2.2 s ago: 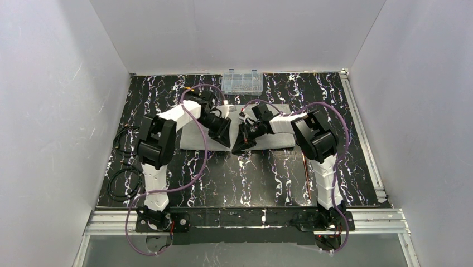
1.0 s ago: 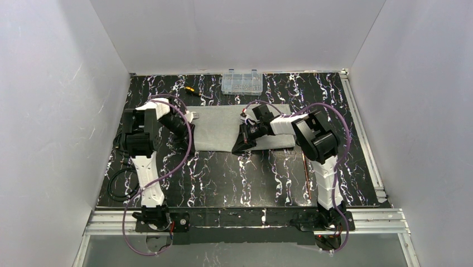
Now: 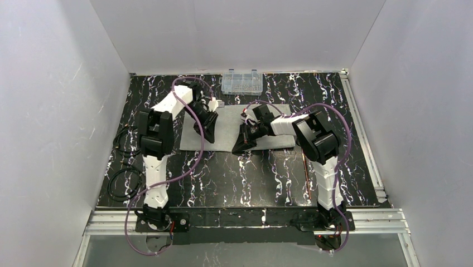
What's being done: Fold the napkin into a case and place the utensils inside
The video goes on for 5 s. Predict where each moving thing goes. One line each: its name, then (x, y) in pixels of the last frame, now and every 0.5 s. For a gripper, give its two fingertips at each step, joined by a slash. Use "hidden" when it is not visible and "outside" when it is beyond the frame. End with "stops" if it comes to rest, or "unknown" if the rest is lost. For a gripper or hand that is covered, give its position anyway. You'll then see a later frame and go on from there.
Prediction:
left gripper: (209, 142)/(214, 143) (198, 155)/(202, 156) (196, 150)/(200, 151) (191, 147)/(196, 147) (186, 151)/(191, 151) stops
right gripper: (232, 151)/(234, 153) (232, 150)/(234, 153) (232, 149)/(234, 151) (232, 150)/(235, 152) (233, 151)/(235, 153) (233, 152)/(235, 155) (244, 150)/(247, 153) (264, 156)/(267, 158) (275, 149)/(278, 151) (266, 142)/(269, 144) (259, 146)/(263, 149)

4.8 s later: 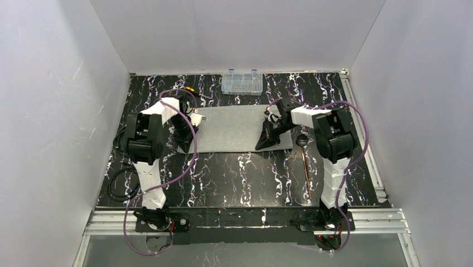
left gripper: (184, 152)/(188, 153) (184, 152)/(188, 153) (184, 152)/(188, 153) (184, 151)/(188, 152) (183, 136)/(189, 137) (180, 134)/(186, 136) (180, 136)/(186, 138) (184, 140)/(189, 142) (185, 139)/(190, 141) (180, 134)/(186, 135) (176, 129)/(183, 130)
right gripper: (255, 148)/(258, 150) (268, 142)/(273, 145) (282, 136)/(287, 139) (291, 125)/(299, 128) (283, 113)/(292, 116) (284, 114)/(291, 116) (281, 115)/(286, 117) (282, 119)/(285, 120) (279, 119)/(282, 121) (268, 114)/(271, 116) (257, 110)/(260, 112)

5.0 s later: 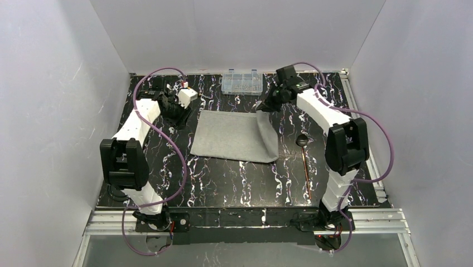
grey cloth napkin: (234, 136) (230, 136) (225, 135) stops
left gripper: (176, 128)/(183, 129) (173, 130)/(180, 130) (171, 131)/(177, 132) (169, 132)/(176, 133) (169, 132)/(176, 133) (167, 130)/(175, 131) stops
right gripper: (256, 109)/(259, 111) (238, 108)/(241, 111) (221, 107)/(224, 110) (206, 109)/(212, 114) (203, 110)/(217, 118) (219, 126)/(234, 132) (225, 135)/(239, 140) (220, 137)/(231, 141) (211, 142)/(218, 145) (202, 147)/(205, 149) (199, 147)/(203, 149)

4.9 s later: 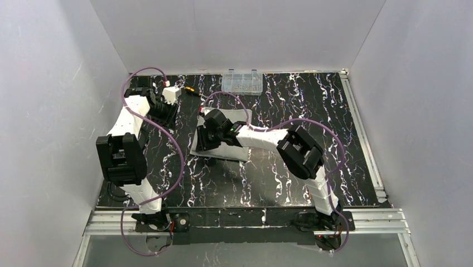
left gripper: (165, 128)/(172, 129) (180, 133)/(186, 134) (194, 149)/(199, 150) (191, 148)/(196, 150) (187, 147)/(192, 149) (183, 145)/(188, 146) (179, 142)/(184, 144) (176, 141)/(181, 143) (175, 141)/(180, 142) (176, 132)/(183, 133) (189, 116)/(199, 118)
right gripper: (196, 150)/(200, 152) (221, 130)/(227, 132) (234, 141)/(240, 143) (235, 128)/(242, 131) (236, 118)/(244, 120) (239, 117)/(246, 119) (241, 116)/(248, 118) (237, 114)/(243, 117) (235, 118)/(240, 121) (234, 120)/(239, 122) (231, 120)/(237, 123)

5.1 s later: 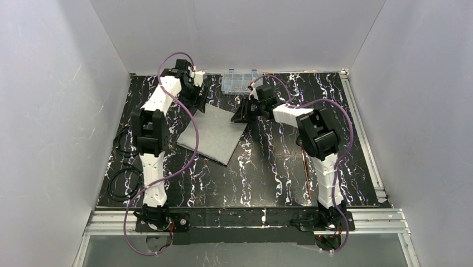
left gripper: (194, 111)/(204, 113) (194, 111)/(203, 114) (193, 112)/(203, 114) (193, 113)/(202, 115) (193, 114)/(202, 116) (193, 115)/(201, 117) (193, 115)/(200, 118) (193, 116)/(200, 119) stops
right gripper: (231, 120)/(236, 123) (231, 121)/(236, 124) (232, 123)/(237, 126) (232, 124)/(237, 127) (233, 125)/(238, 128) (234, 126)/(238, 129) (234, 127)/(239, 130) (235, 128)/(239, 132) (235, 129)/(240, 133) stops

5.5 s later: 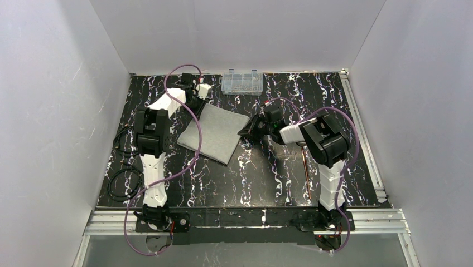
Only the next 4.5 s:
grey cloth napkin: (214, 133) (228, 143) stops
left gripper: (192, 119)/(197, 122) (199, 124)/(204, 126) (198, 118)/(206, 120) (215, 140)/(221, 143) (211, 153)/(216, 156) (209, 157)/(214, 160) (209, 150)/(214, 152) (209, 141)/(214, 143) (215, 162)/(220, 163) (212, 167)/(217, 167)
right gripper: (237, 133)/(241, 136) (252, 144)/(256, 147) (261, 138)/(267, 142) (254, 138)/(257, 141) (253, 137)/(256, 140) (225, 148)/(228, 151) (220, 157)/(223, 160) (221, 165)/(224, 167) stops

